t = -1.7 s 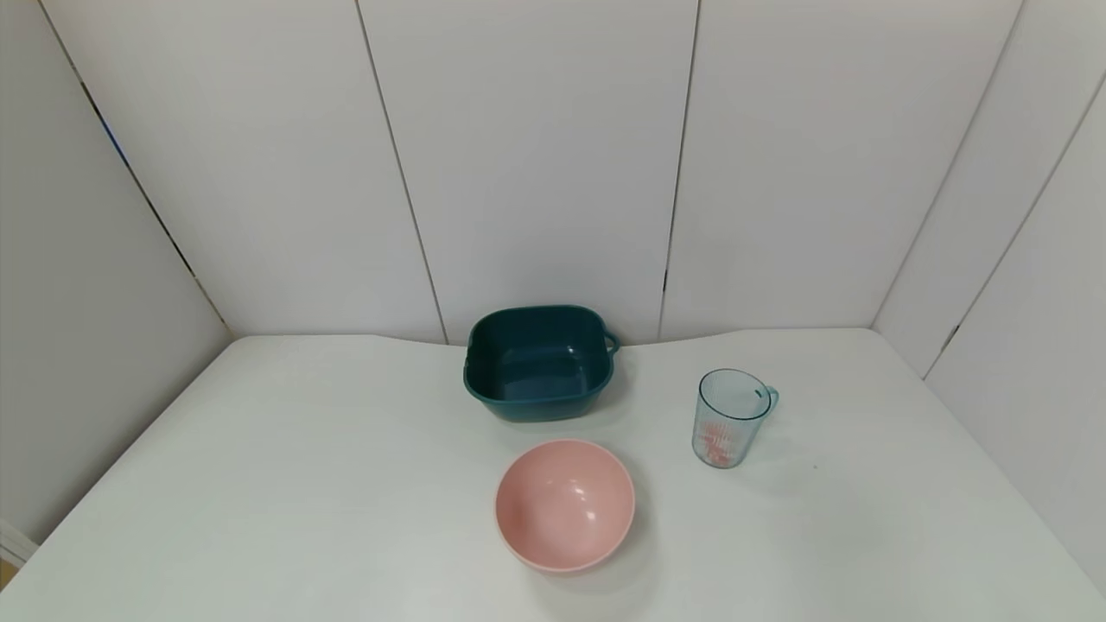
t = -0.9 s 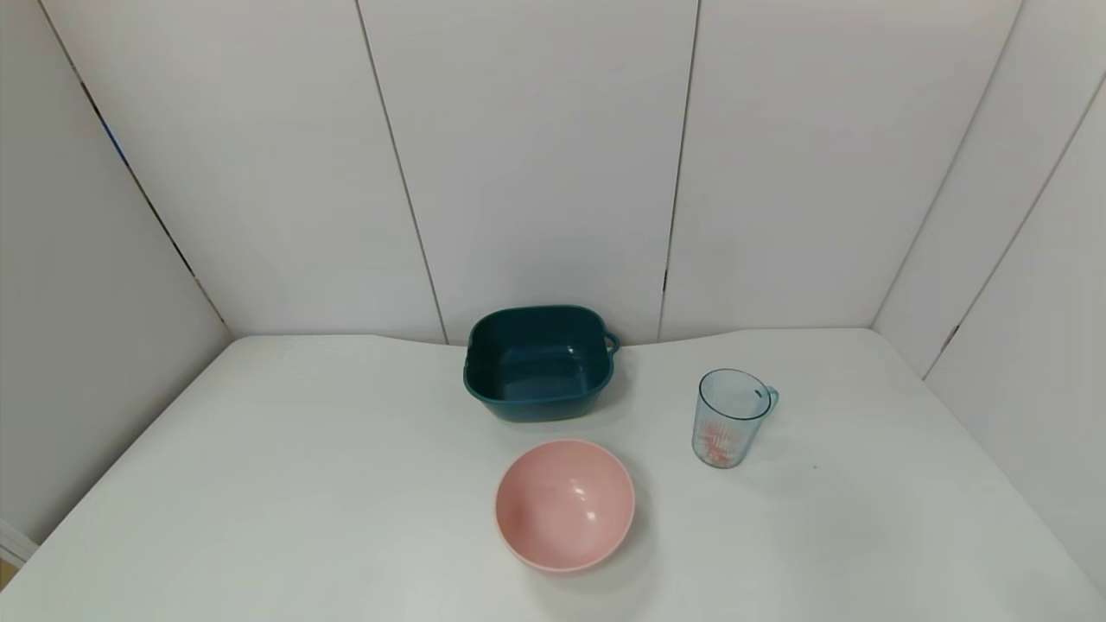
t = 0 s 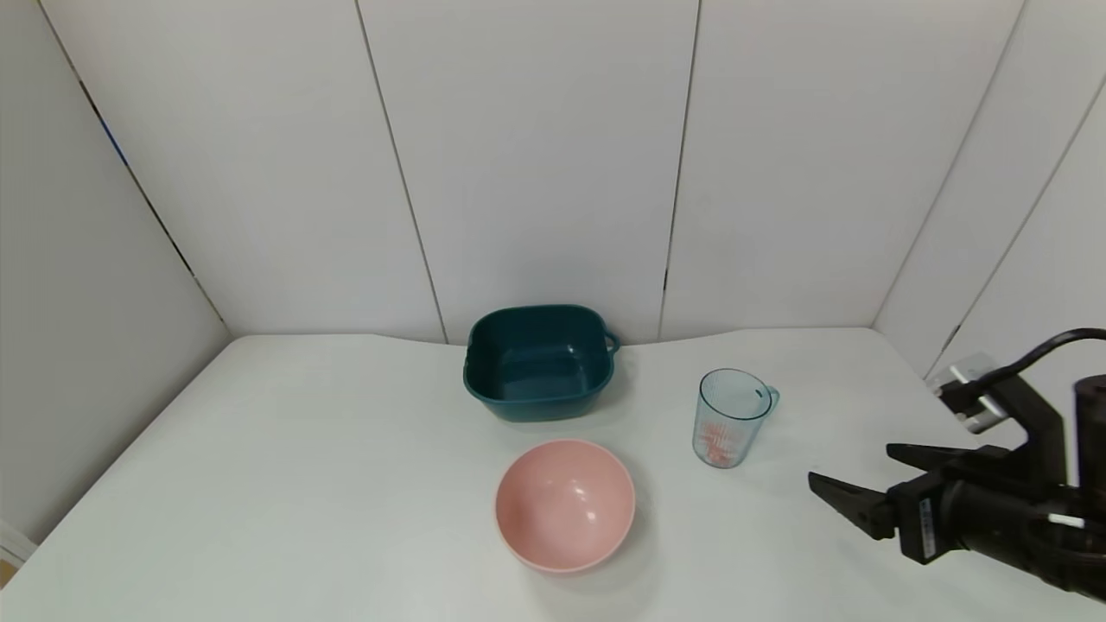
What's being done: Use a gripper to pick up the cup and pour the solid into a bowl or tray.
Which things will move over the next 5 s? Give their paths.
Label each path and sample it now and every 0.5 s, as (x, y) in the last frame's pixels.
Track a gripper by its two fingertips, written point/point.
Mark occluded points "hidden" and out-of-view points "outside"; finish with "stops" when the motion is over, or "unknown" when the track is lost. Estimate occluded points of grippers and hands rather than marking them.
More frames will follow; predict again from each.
robot's right gripper: (829, 484)/(905, 453) (736, 490)/(801, 462) (712, 476)/(777, 452) (705, 458)/(771, 437) (700, 441)/(765, 423) (695, 431)/(759, 415) (695, 426)/(757, 412) (694, 427)/(756, 413) (689, 422)/(751, 410) stops

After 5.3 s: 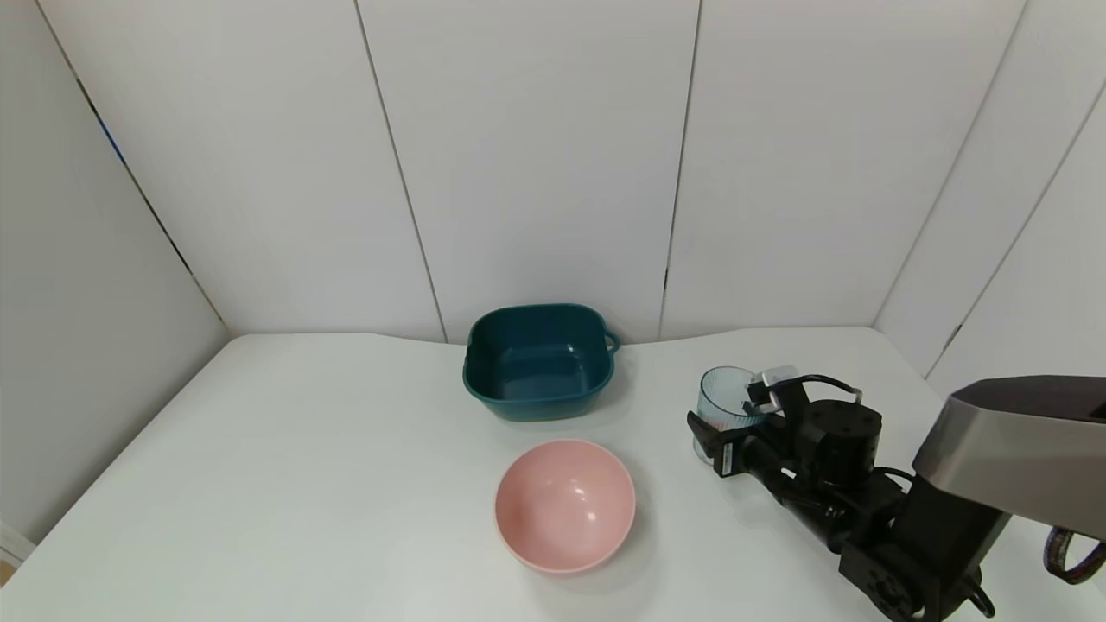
clear blue cup: (731, 415) (728, 381) (713, 356) (697, 367) (682, 375) (666, 383) (665, 390) (648, 412) (643, 423) stops
small pink and white pieces: (719, 442) (721, 411) (713, 385) hidden hidden hidden hidden hidden hidden hidden (560, 532)
robot's right gripper: (695, 420)/(744, 409) (693, 387)/(744, 372) (680, 374)/(730, 346) (664, 400)/(710, 359) (660, 415)/(701, 366) (647, 421)/(682, 363) (661, 422)/(687, 359) (656, 435)/(670, 371) (651, 441)/(652, 376) (656, 444)/(644, 380) (656, 441)/(633, 380)

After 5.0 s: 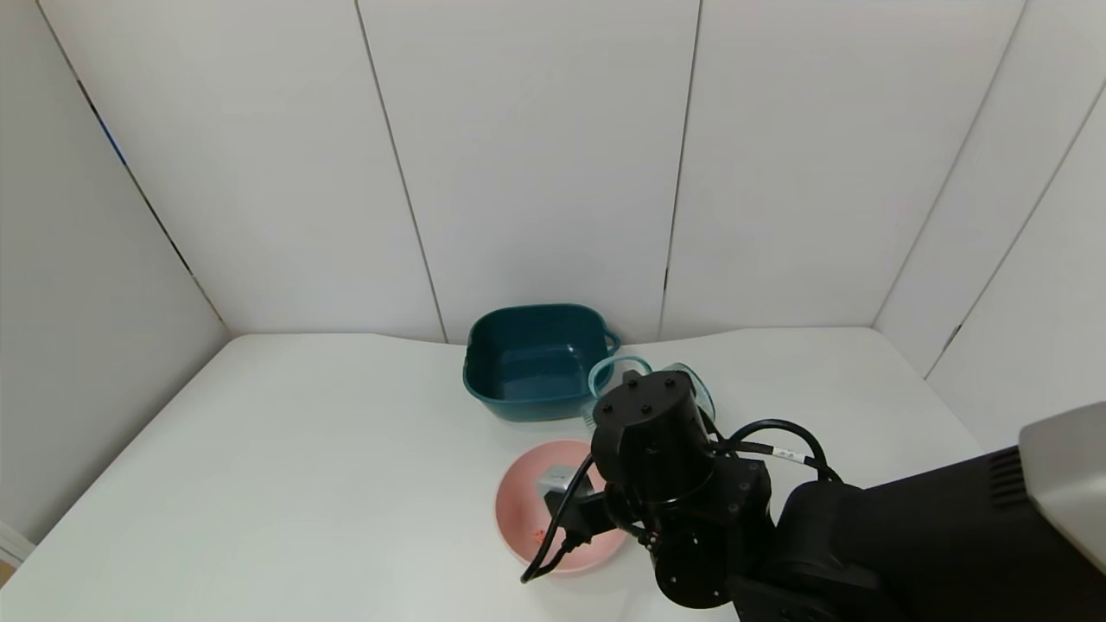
clear blue cup: (643, 425) (638, 425) (637, 427) (633, 431) (627, 433) (627, 432) (641, 408) (662, 382) (674, 360) (681, 349) (696, 340)
robot's right gripper: (656, 441)/(633, 380) (655, 442)/(624, 383) (656, 445)/(619, 390) (655, 449)/(611, 398) (652, 450)/(605, 401) (651, 449)/(605, 400) (657, 432)/(624, 375) (670, 392)/(663, 327) (664, 393)/(684, 327) (652, 382)/(704, 332) (659, 358)/(723, 332)

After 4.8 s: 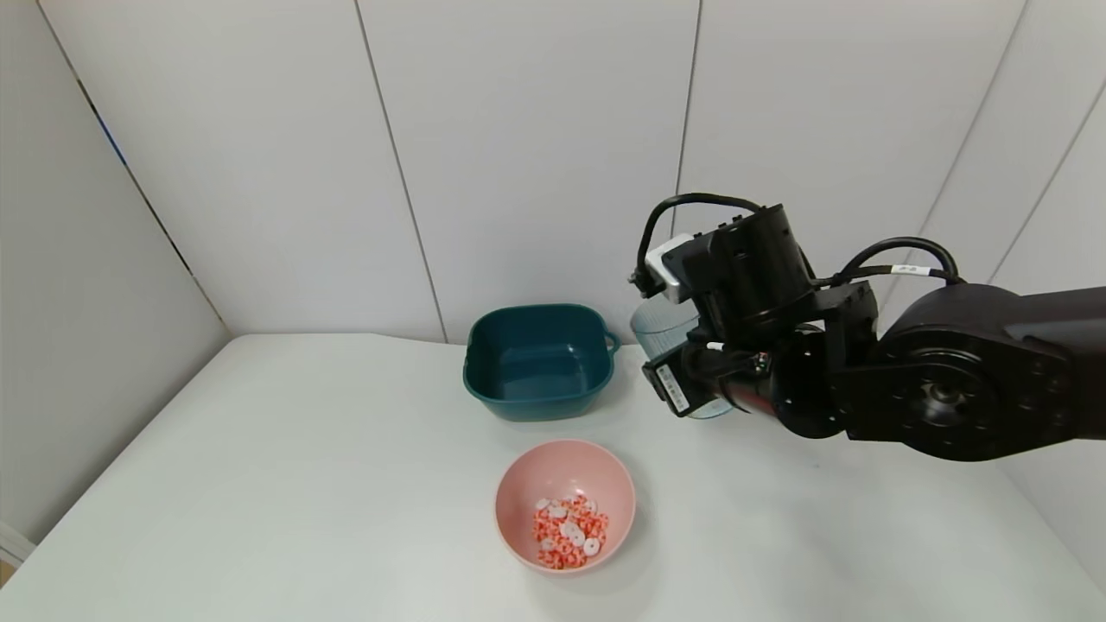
clear blue cup: (689, 351) (707, 323) (715, 334) (711, 359) (706, 379) (703, 386) stops
robot's right gripper: (657, 368)/(718, 334) (665, 326)/(730, 313) (679, 334)/(739, 330) (679, 359)/(734, 356) (675, 377)/(729, 376) (673, 384)/(726, 384) (668, 386)/(727, 386) (665, 387)/(728, 387) (667, 393)/(733, 392) (670, 396)/(738, 394) (681, 419)/(752, 410)

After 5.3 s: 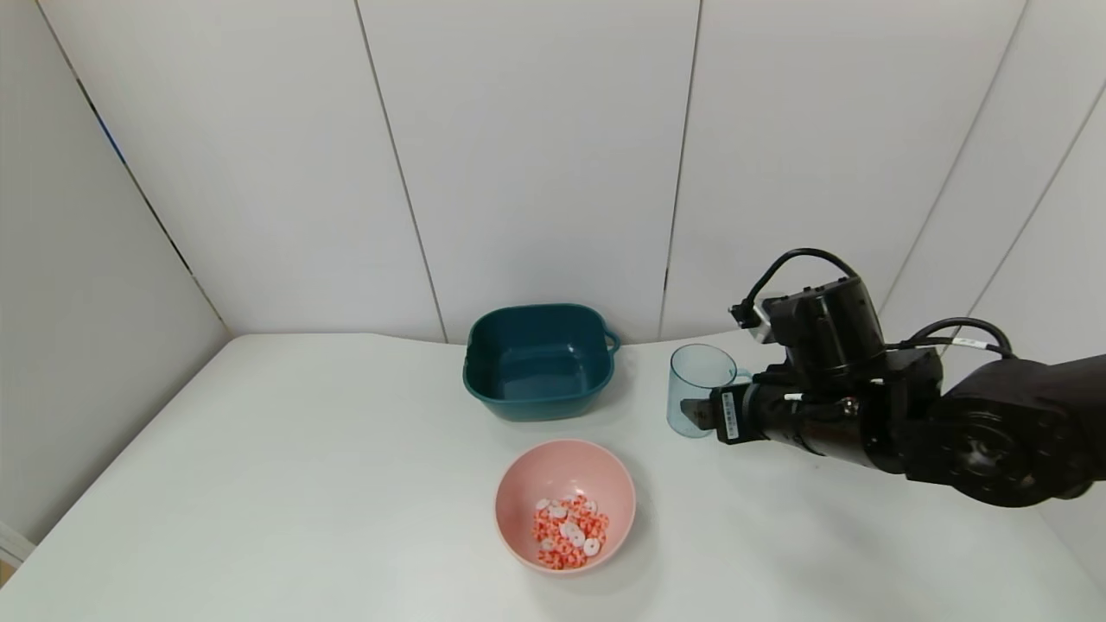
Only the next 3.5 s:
robot's right gripper: (691, 409)/(766, 397) (771, 433)/(858, 410) (930, 464)/(1026, 432) outside outside outside outside outside

